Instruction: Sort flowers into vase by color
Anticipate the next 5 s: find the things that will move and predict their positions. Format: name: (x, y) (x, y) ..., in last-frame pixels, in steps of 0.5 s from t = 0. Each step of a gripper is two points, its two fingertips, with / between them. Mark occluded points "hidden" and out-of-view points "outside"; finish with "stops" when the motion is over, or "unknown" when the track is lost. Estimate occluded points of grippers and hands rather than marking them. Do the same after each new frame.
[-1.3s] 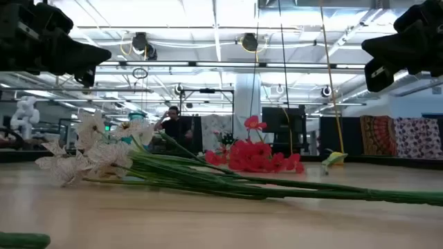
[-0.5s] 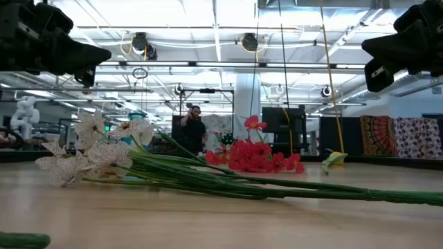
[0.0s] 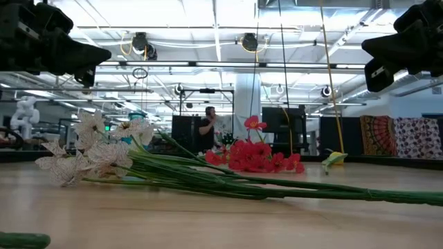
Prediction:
robot's right gripper: (362, 46)/(362, 46) (362, 45)/(362, 45) (352, 44)/(352, 44) (314, 35)/(314, 35) (292, 44)/(292, 44) (312, 77)/(312, 77) (320, 125)/(327, 125) (326, 156)/(342, 158) stops

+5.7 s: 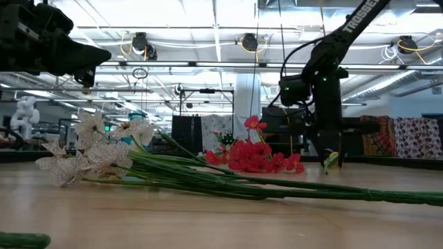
yellow tulip: (331, 160) (330, 163) (252, 55) (193, 29) (178, 42) (164, 54) (149, 66) (156, 78) (157, 75) (156, 72) (154, 71)
robot's right gripper: (327, 173)/(342, 173) (315, 163)/(316, 163) (245, 66)/(246, 66) (194, 20)/(195, 21) (164, 29)/(164, 30) (154, 44)/(154, 44) (149, 61)/(150, 62) (149, 75)/(155, 79) (168, 67)/(176, 73) (194, 58)/(202, 65) (232, 18)/(232, 18)

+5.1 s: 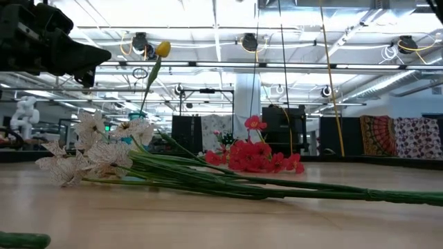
white flower bunch with long stems: (176, 168) (176, 168) (176, 168) (176, 168) (176, 168) (176, 168) (176, 168) (176, 168) (176, 168) (180, 167) (186, 165)
robot's left gripper: (109, 57)/(107, 56) (108, 54)/(107, 52) (117, 50)/(116, 49) (156, 59)/(156, 59) (141, 82)/(141, 82) (94, 101)/(95, 100) (101, 117)/(108, 116) (104, 146)/(116, 145) (101, 173)/(113, 171) (109, 171)/(110, 171) (154, 96)/(154, 96)
robot's right gripper: outside/(240, 0) outside (285, 27)/(285, 27) (321, 61)/(321, 61) (338, 72)/(338, 72) (338, 69)/(338, 69) (336, 68)/(336, 68) (331, 71)/(331, 71) (330, 71)/(330, 71) (330, 71)/(330, 71) (349, 93)/(349, 93)

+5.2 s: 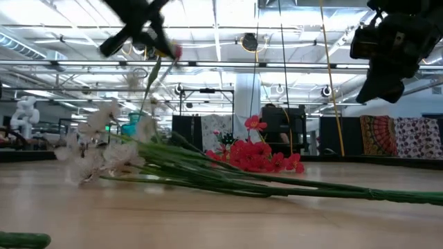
pink tulip: (167, 70) hidden (395, 6) hidden hidden hidden hidden hidden hidden hidden hidden
robot's left gripper: (177, 55)/(177, 55) outside outside outside outside outside outside outside outside (233, 31)/(238, 15) (169, 52)/(170, 37)
robot's right gripper: (357, 101)/(357, 101) (356, 100)/(356, 100) (356, 100)/(356, 100) (358, 102)/(358, 102) (361, 104)/(361, 104) (361, 104)/(361, 104) (362, 105)/(362, 105) (363, 106)/(363, 106) (356, 100)/(356, 100) (331, 84)/(331, 84) (279, 90)/(279, 90)

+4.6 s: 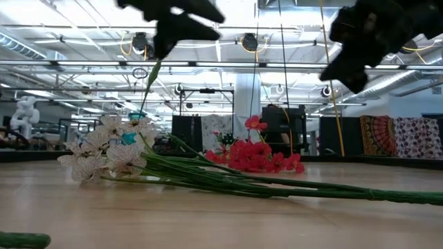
red flower bunch: (253, 154) (253, 154) (253, 154) (253, 154) (253, 154) (243, 129) (233, 104) (310, 7) hidden hidden hidden
robot's left gripper: (216, 34)/(220, 18) (166, 53)/(166, 38) (160, 58)/(159, 43) (160, 67)/(162, 52) (161, 67)/(164, 52) (153, 83)/(156, 71) (153, 83)/(156, 72) (153, 82)/(154, 71) (156, 76)/(156, 64) (161, 64)/(162, 51) (162, 63)/(163, 50)
robot's right gripper: (319, 78)/(319, 78) (274, 100)/(274, 100) (261, 128)/(261, 128) (273, 144)/(272, 144) (274, 149)/(265, 147) (280, 174)/(271, 172) (266, 120)/(266, 120) (302, 1)/(302, 1) outside outside outside

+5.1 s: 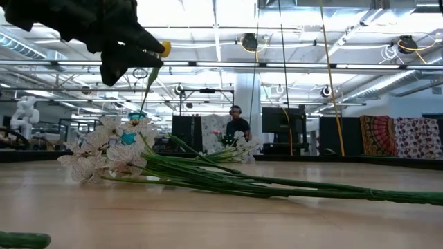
robot's left gripper: (163, 62)/(163, 49) (163, 61)/(164, 47) (163, 61)/(164, 47) (164, 60)/(164, 46) (164, 60)/(165, 46) (164, 60)/(165, 46) (164, 60)/(165, 46) (164, 60)/(165, 46) (198, 61)/(201, 49) (291, 55)/(299, 44) (360, 70)/(374, 57)
robot's right gripper: outside outside outside outside outside outside outside outside outside outside (386, 32)/(386, 32)

